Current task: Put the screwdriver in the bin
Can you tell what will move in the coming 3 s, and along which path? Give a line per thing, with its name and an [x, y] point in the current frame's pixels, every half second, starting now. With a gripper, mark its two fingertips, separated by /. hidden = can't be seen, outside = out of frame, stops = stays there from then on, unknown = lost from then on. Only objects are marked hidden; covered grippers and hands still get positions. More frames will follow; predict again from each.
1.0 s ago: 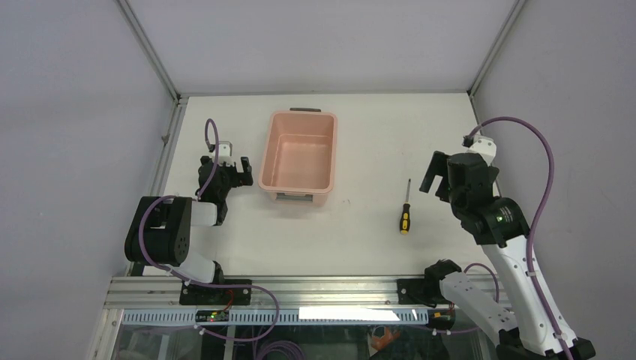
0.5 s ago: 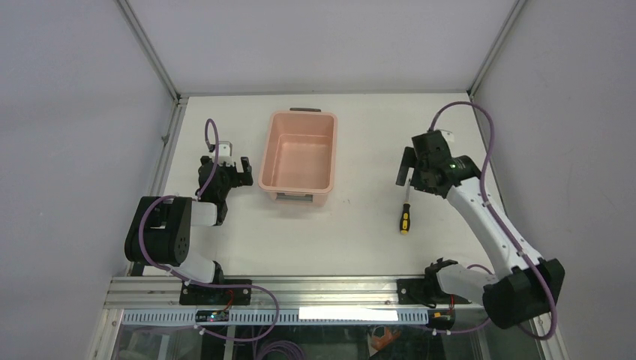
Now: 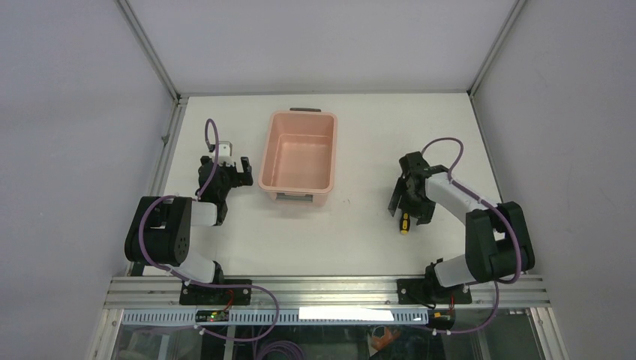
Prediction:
screwdriver with yellow and black handle: [406, 207] [409, 199] [405, 155] [344, 131] [304, 163] [306, 166] [308, 167]
right gripper: [392, 214]/[419, 223] [402, 204]/[411, 208] [396, 163]/[406, 167] [337, 141]/[348, 144] [298, 172]/[310, 172] [299, 167]/[320, 168] [331, 120]/[354, 122]

